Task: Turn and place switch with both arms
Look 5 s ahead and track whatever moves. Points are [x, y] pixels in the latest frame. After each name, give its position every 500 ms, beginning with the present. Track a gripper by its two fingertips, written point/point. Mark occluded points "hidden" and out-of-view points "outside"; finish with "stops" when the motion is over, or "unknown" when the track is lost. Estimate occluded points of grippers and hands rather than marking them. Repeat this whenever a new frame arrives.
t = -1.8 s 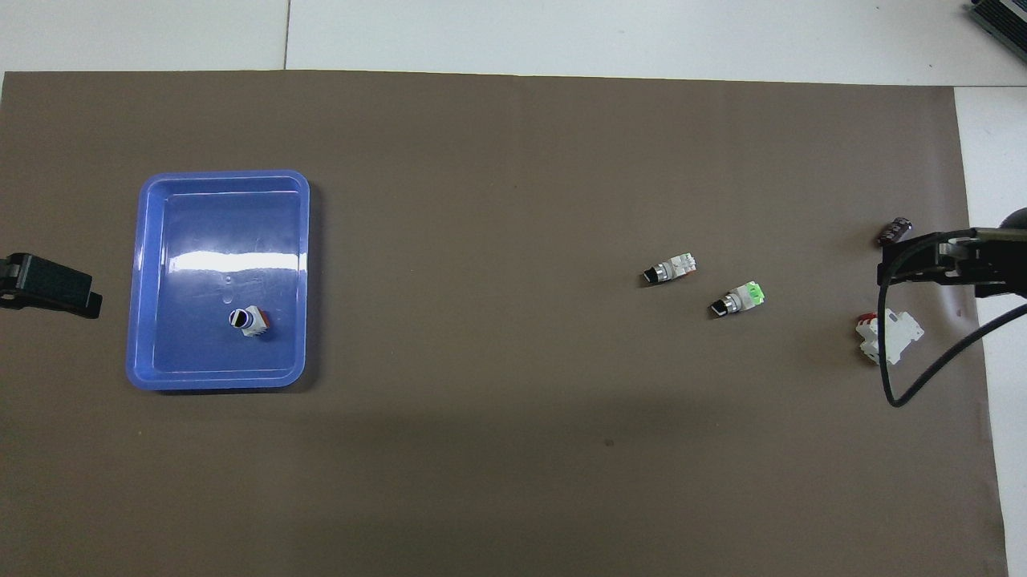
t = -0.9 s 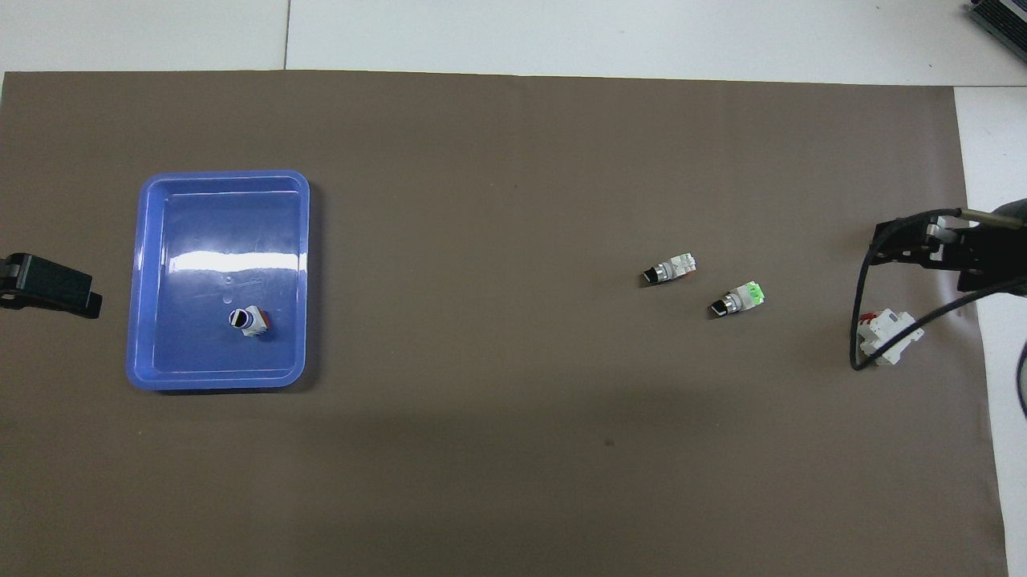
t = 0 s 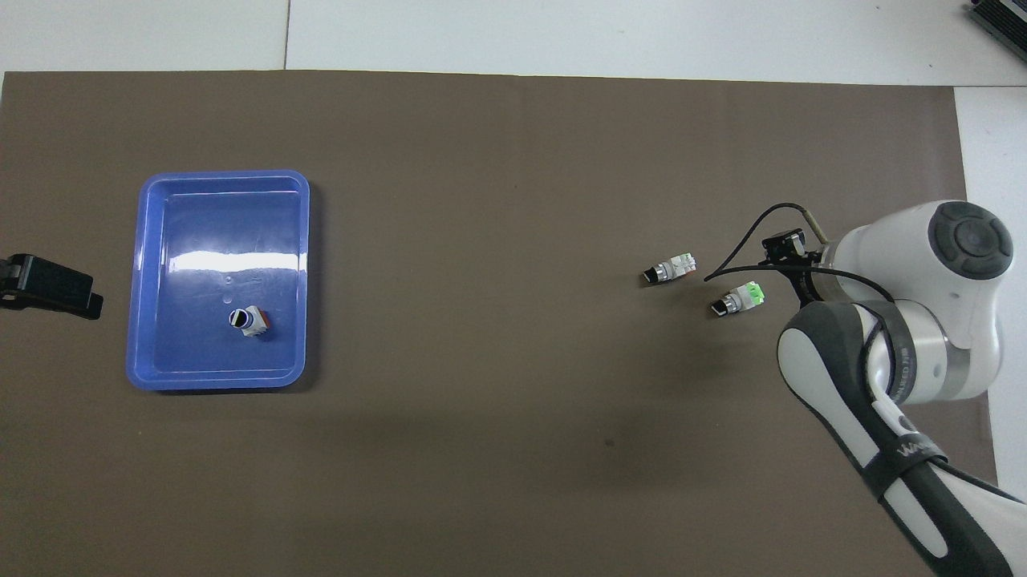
green and white selector switch: [738, 300] [738, 300] [738, 300] [730, 291] [685, 275] [578, 295] [487, 304] [466, 300] stops
robot's left gripper: [93, 307]/[0, 306] [99, 313]/[7, 311] [98, 315]/[6, 313] [98, 308]/[14, 307] [119, 297]/[40, 295] [237, 297]/[171, 316] [356, 283]/[316, 337] [400, 282]/[379, 332] [420, 278]/[402, 326] [425, 285]/[415, 316] [430, 286]/[422, 312]
robot's right gripper: [802, 328]/[773, 273] [778, 327]/[756, 273] [765, 332]/[745, 285] [746, 314]/[738, 290] [711, 288]/[703, 258] [582, 322]/[574, 287] [489, 330]/[485, 293] [459, 328]/[457, 291] stops

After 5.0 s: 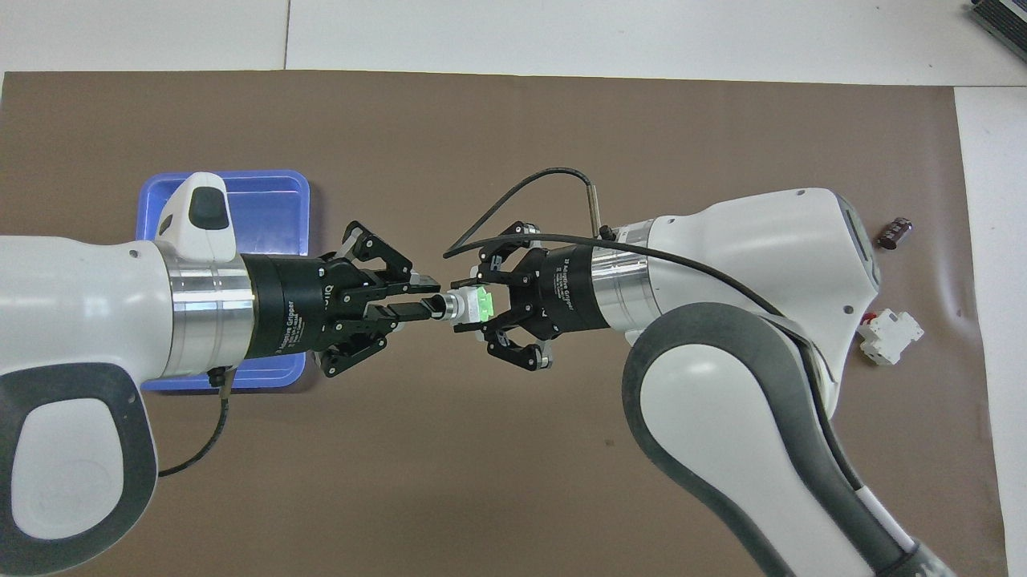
green and white selector switch: [459, 305] [458, 302] [455, 302] [454, 303] [454, 303] [454, 303] [451, 308] [447, 316] [445, 320] [416, 316] [355, 303]
robot's left gripper: [430, 287]/[422, 313] [434, 305]/[425, 330] [431, 304]/[425, 321] [432, 303]/[425, 319] [430, 306]/[426, 313] [430, 308]/[424, 311] [428, 313]/[422, 312] [422, 327]/[417, 321] [417, 330]/[414, 322] [413, 331]/[410, 323] [329, 313]/[326, 305]
robot's right gripper: [458, 331]/[455, 294] [458, 328]/[455, 291] [455, 328]/[452, 291] [455, 328]/[453, 291] [454, 329]/[452, 292] [454, 329]/[452, 292] [452, 331]/[450, 294] [448, 341]/[445, 305] [446, 343]/[443, 307] [448, 343]/[445, 301] [509, 333]/[484, 251]

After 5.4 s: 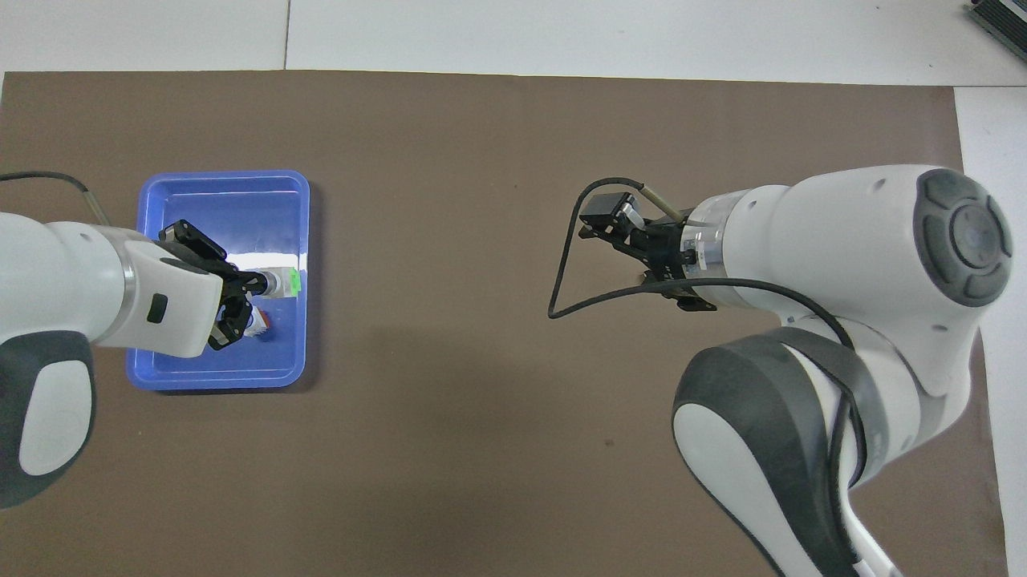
green and white selector switch: [274, 282] [234, 268] [234, 277] [242, 284] [251, 283] stops
robot's left gripper: [256, 290]/[253, 282] [223, 252]/[221, 246] [220, 267]/[220, 260] [240, 289]/[242, 283] [221, 300]/[226, 265] [223, 337]/[199, 281] [231, 328]/[176, 295] [197, 286]/[126, 261] [165, 265]/[84, 244] [142, 265]/[58, 250] [139, 280]/[53, 268]
robot's right gripper: [647, 285]/[590, 235] [860, 270]/[780, 244] [986, 290]/[886, 268] [978, 288]/[879, 271] [973, 296]/[874, 279] [974, 297]/[876, 279] [1000, 295]/[901, 279] stops

